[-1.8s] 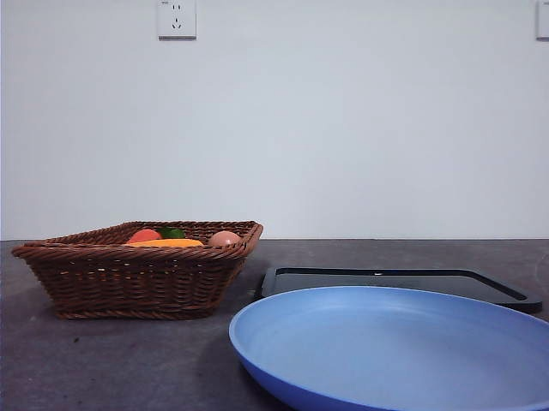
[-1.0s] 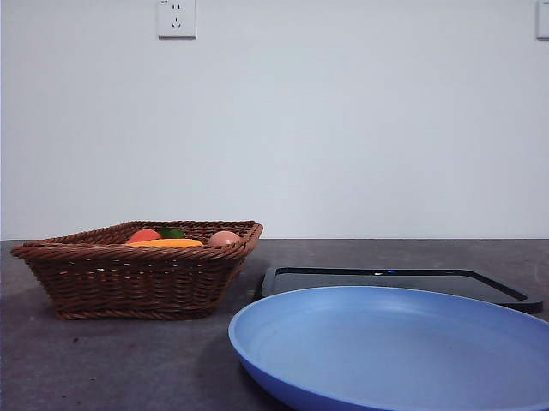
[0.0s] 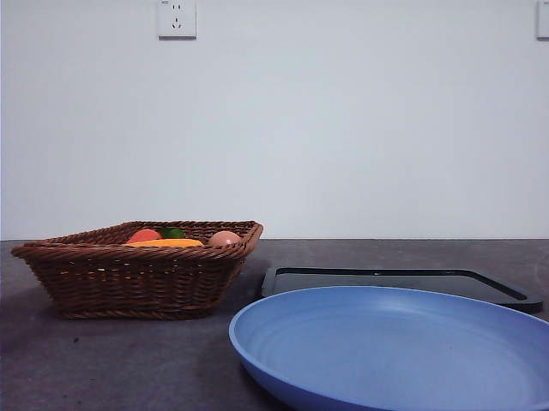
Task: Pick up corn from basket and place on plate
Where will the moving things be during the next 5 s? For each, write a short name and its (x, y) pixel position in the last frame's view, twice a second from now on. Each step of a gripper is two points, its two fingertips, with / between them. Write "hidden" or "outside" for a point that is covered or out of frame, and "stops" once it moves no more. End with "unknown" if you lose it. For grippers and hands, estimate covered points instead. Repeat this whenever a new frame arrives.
blue plate: (397, 353) (397, 353) (397, 353) (397, 353) (394, 328) (390, 220) (408, 114) (413, 105) (413, 106) (409, 195) (363, 212)
orange corn cob: (156, 255) (156, 255) (156, 255) (156, 255) (156, 255) (156, 255) (156, 255) (156, 255) (148, 220) (221, 129) (308, 151)
left gripper: outside outside outside outside outside (44, 139)/(89, 103) (117, 218)/(156, 219) (129, 256)/(157, 265) (134, 216)/(161, 228) (201, 121)/(242, 118) (282, 150)/(330, 147)
right gripper: outside outside (490, 239)/(533, 263) (489, 291)/(514, 303) (484, 305)/(495, 308) (479, 194)/(489, 199) (503, 100)/(512, 106) (510, 92)/(519, 98) (510, 92)/(519, 98) (497, 171)/(506, 176) (450, 202)/(458, 206)

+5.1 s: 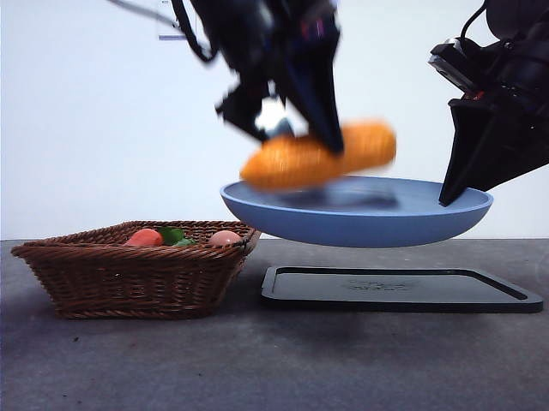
blue plate: (357, 212) (359, 219) (364, 219) (391, 223) (390, 271) (393, 273) stops
orange corn cob: (318, 156) (313, 194) (314, 194) (353, 204) (359, 254) stops
left gripper: (292, 156)/(340, 154) (296, 196)/(349, 200) (298, 173)/(349, 148) (269, 64)/(316, 19) (249, 19)/(292, 0) (246, 21)/(289, 0) (242, 22)/(285, 0) (245, 10)/(288, 0) (250, 3)/(293, 0) outside outside
right gripper: (443, 204)/(451, 208) (445, 206)/(453, 210) (451, 209)/(459, 213) (472, 214)/(479, 218) (463, 264)/(470, 267) (460, 237)/(485, 247) (476, 98)/(509, 118) outside outside outside outside

